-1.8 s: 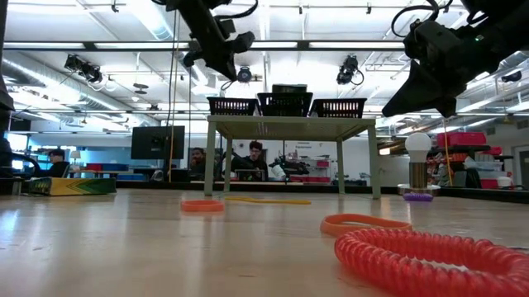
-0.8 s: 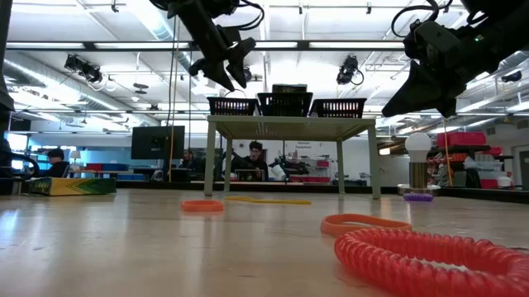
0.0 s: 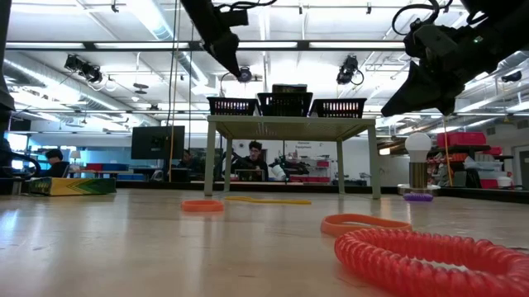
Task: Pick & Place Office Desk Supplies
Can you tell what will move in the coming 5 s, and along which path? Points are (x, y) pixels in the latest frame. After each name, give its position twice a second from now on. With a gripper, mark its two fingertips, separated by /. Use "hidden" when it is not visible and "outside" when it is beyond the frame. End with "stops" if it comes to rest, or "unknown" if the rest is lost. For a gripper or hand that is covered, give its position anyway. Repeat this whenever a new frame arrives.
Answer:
thin black elastic band: (229, 81) (241, 75) hidden hidden hidden hidden hidden hidden hidden hidden hidden
large orange rubber band: (365, 226) (365, 226) (365, 226) (365, 226) (365, 226) (367, 219) (366, 192) (318, 205) (306, 129) (279, 83) (249, 60)
robot's left gripper: (233, 72)/(239, 75) (244, 56)/(242, 68) (234, 72)/(236, 71) (224, 113)/(224, 112) (217, 123)/(217, 122) (214, 119)/(214, 119) (213, 121)/(213, 120) (219, 125)/(219, 124) (226, 98)/(224, 88) (255, 84)/(261, 56) (262, 67)/(267, 53)
robot's right gripper: (382, 113)/(382, 113) (382, 112)/(382, 113) (382, 112)/(382, 113) (384, 114)/(384, 115) (375, 136)/(375, 138) (353, 191)/(356, 194) (353, 218)/(354, 218) (307, 183)/(307, 183) (307, 114)/(307, 114) (279, 75)/(279, 75) (259, 53)/(259, 53)

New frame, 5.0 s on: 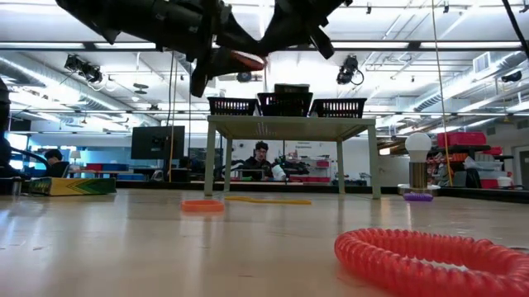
large orange rubber band: (249, 60) (248, 61) (214, 76) (220, 75) (226, 74) (234, 98) hidden hidden hidden hidden hidden
robot's left gripper: (262, 67)/(267, 53) (256, 64)/(256, 64) (232, 65)/(232, 65) (222, 48)/(222, 48) (232, 60)/(233, 60) (238, 97)/(242, 95) (234, 81)/(238, 80) (231, 48)/(232, 47) (208, 65)/(208, 64) stops
robot's right gripper: (259, 53)/(259, 53) (256, 47)/(258, 49) (269, 32)/(275, 39) (276, 32)/(276, 33) (276, 32)/(276, 33) (276, 32)/(276, 33) (300, 35)/(300, 36) (379, 76)/(379, 77) (421, 161)/(424, 162) (426, 191)/(438, 195) (426, 201)/(434, 203)

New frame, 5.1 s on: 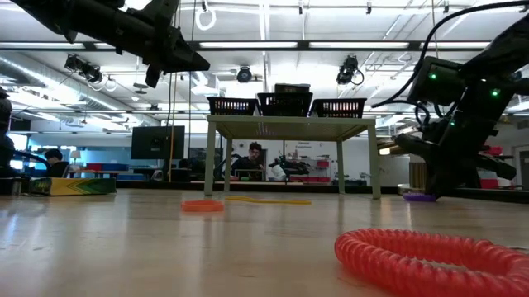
purple spiral hair tie: (420, 197) (408, 102) (375, 62) (341, 105) hidden hidden hidden hidden hidden hidden hidden
small orange rubber band: (203, 205) (203, 205) (203, 205) (203, 205) (203, 205) (203, 205) (203, 205) (203, 205) (201, 205) (216, 124) (232, 65)
robot's left gripper: (209, 67)/(209, 67) (207, 69)/(208, 68) (207, 70)/(207, 70) (206, 71)/(207, 71) (211, 73)/(211, 73) (247, 53)/(247, 53) (200, 117)/(200, 115) (201, 183)/(205, 178) (193, 203)/(194, 202) (205, 144)/(205, 144) (247, 34)/(247, 34)
robot's right gripper: (427, 200)/(431, 201) (412, 124)/(413, 124) (379, 57)/(380, 57) (342, 109)/(343, 109) (334, 96)/(345, 98) (361, 57)/(363, 58) (372, 58)/(372, 59) stops

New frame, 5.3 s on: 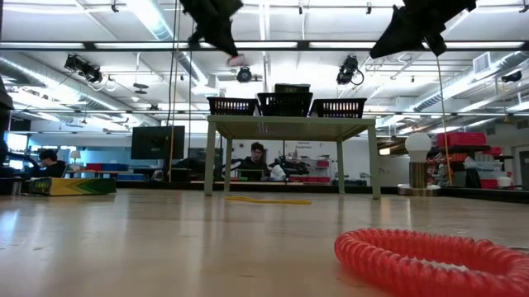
yellow and green crayon box: (72, 186) (72, 186) (72, 186) (72, 186) (72, 186) (72, 186) (109, 163) hidden hidden hidden hidden
robot's left gripper: (236, 53)/(237, 53) (239, 97)/(240, 97) (223, 88)/(230, 84) (177, 88)/(178, 88) (91, 150)/(97, 151) (67, 182)/(75, 185) (104, 159)/(104, 159) (201, 10)/(201, 9) outside outside outside
robot's right gripper: (370, 56)/(371, 56) (367, 50)/(368, 51) (367, 50)/(368, 51) (367, 50)/(368, 51) (367, 53)/(367, 53) (365, 51)/(366, 52) (365, 51)/(365, 51) (349, 29)/(349, 30) outside outside outside

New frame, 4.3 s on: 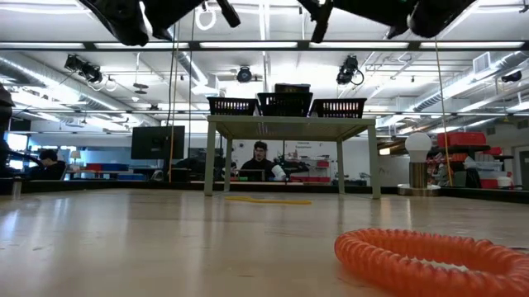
robot's left gripper: outside outside outside outside outside outside outside outside (236, 42)/(240, 28) (257, 62)/(259, 59) (264, 73)/(265, 72)
robot's right gripper: outside outside outside outside outside outside outside outside (287, 51)/(289, 59) (289, 63)/(292, 71) (288, 64)/(292, 74)

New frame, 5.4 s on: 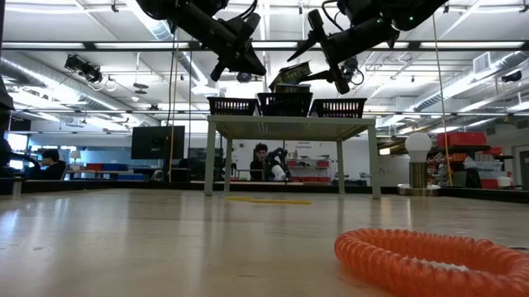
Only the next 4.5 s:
robot's left gripper: (264, 72)/(265, 71) (256, 70)/(257, 69) (253, 66)/(254, 65) (249, 66)/(250, 65) (251, 52)/(251, 52) (230, 45)/(230, 45) (230, 47)/(230, 47) (228, 52)/(228, 52) (202, 87)/(202, 87) (187, 107)/(187, 106)
robot's right gripper: (287, 60)/(295, 80) (290, 60)/(301, 79) (287, 59)/(300, 82) (291, 51)/(307, 75) (313, 56)/(315, 60) (301, 93)/(301, 93) (287, 91)/(287, 91) (296, 58)/(296, 58) (361, 92)/(361, 92) (422, 118)/(422, 132)

